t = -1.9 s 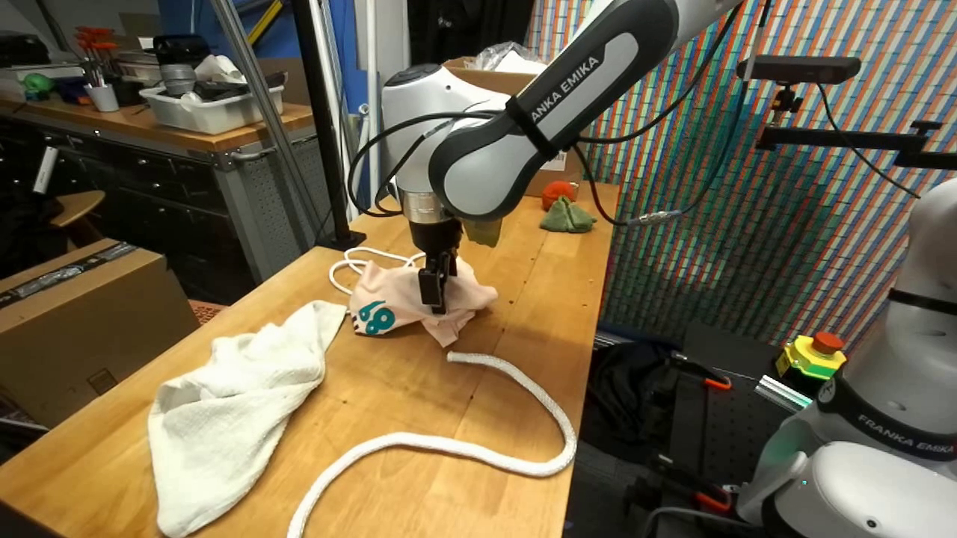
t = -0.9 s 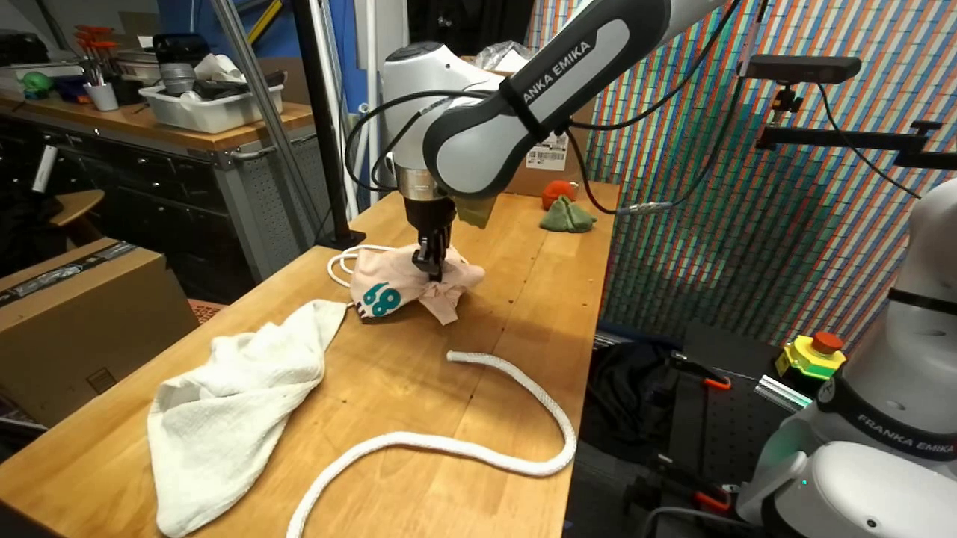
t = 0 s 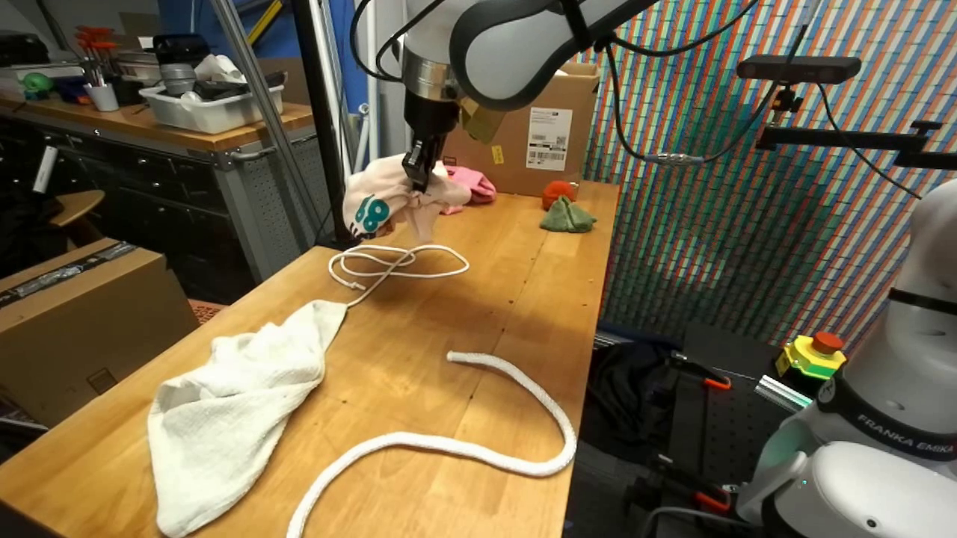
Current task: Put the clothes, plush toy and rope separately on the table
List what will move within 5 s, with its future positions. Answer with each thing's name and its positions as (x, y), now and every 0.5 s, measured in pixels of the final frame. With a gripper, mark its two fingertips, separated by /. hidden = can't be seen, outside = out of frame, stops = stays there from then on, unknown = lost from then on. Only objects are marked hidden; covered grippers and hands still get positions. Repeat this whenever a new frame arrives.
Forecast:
pale pink shirt with teal print: (398, 194) (457, 182) (526, 199) (538, 255) (538, 269) stops
gripper: (423, 184)/(420, 188) (480, 168)/(479, 172) (547, 178)/(547, 182) (560, 230)/(561, 234) (560, 266)/(560, 271) (561, 246)/(562, 261) (537, 183)/(537, 214) (471, 188)/(467, 218) (421, 219)/(414, 248) (388, 234)/(380, 264) (378, 240)/(368, 270)

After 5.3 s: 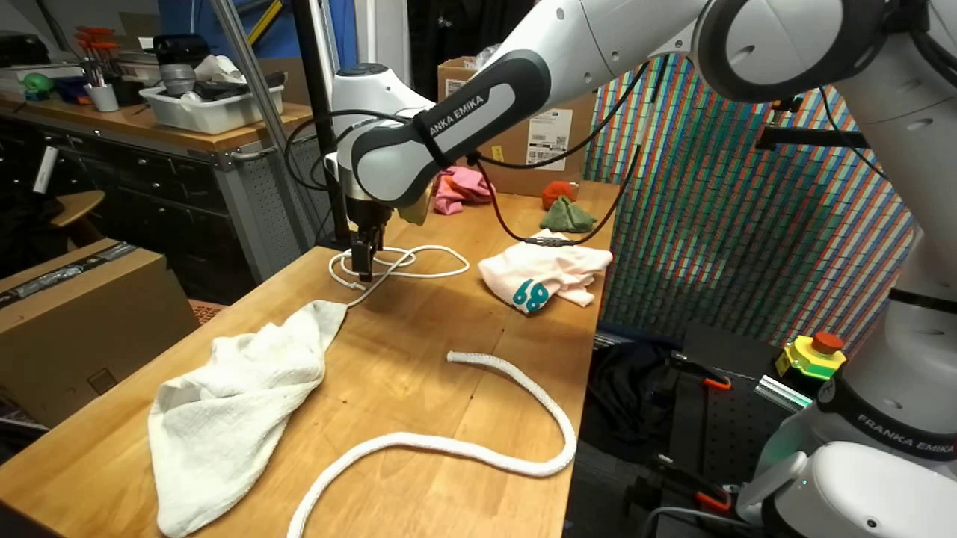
thin white rope: (387, 267) (387, 267) (389, 267) (397, 263) (406, 259) (409, 257) (409, 257) (402, 244) (391, 222) (388, 195) (388, 164)
gripper: (378, 248)/(368, 278) (381, 254)/(370, 282) (390, 249)/(377, 274) (407, 239)/(392, 261) (426, 226)/(410, 245) (425, 232)/(415, 241) (417, 240)/(416, 241) (403, 221)/(402, 223) (387, 162)/(385, 164) (384, 118)/(382, 119) (386, 60)/(384, 61)

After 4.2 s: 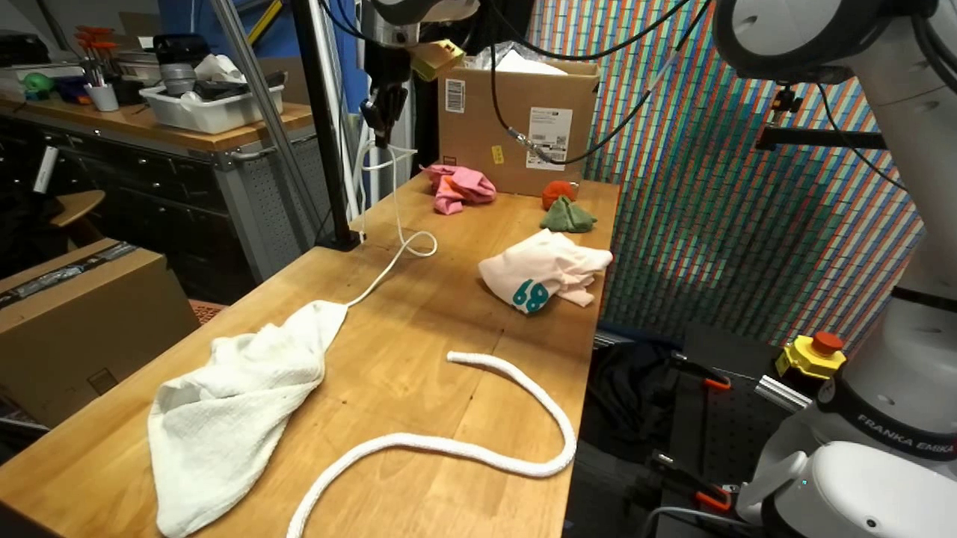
thin white rope: (387, 214) (388, 183) (388, 152) (398, 129) (427, 120) (456, 112) (453, 111) (423, 116) (393, 122) (360, 120) (351, 126)
gripper: (385, 144)/(383, 146) (384, 96)/(382, 98) (388, 32)/(386, 33) outside outside outside outside outside outside outside outside

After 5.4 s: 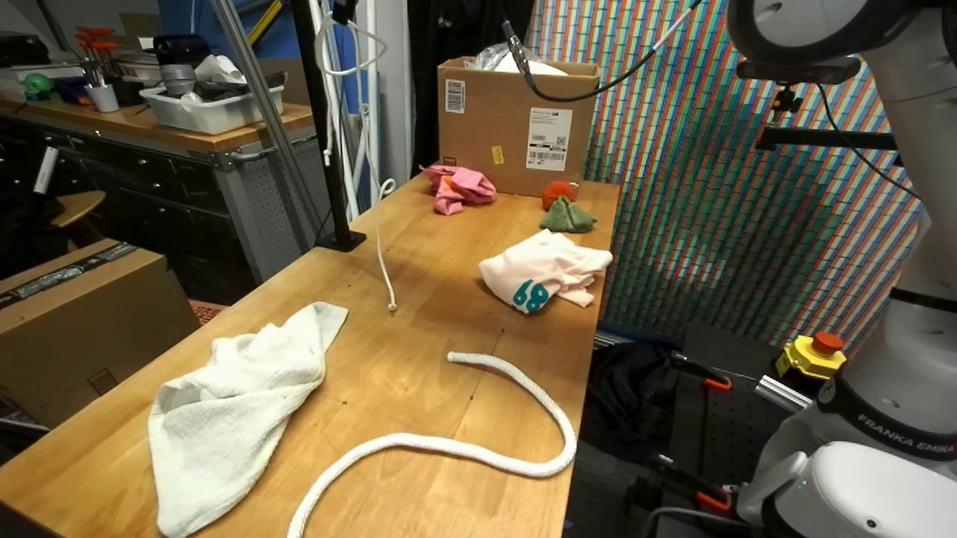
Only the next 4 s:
thin white rope: (357, 138) (366, 165) (374, 192) (382, 218) (390, 243) (398, 266) stops
gripper: (346, 20)/(343, 21) (356, 57)/(353, 58) (367, 102)/(365, 103) (376, 137)/(374, 138) (382, 156)/(380, 158) (391, 169)/(382, 180) (418, 150)/(407, 169) (491, 105)/(496, 114) (557, 87)/(578, 89)

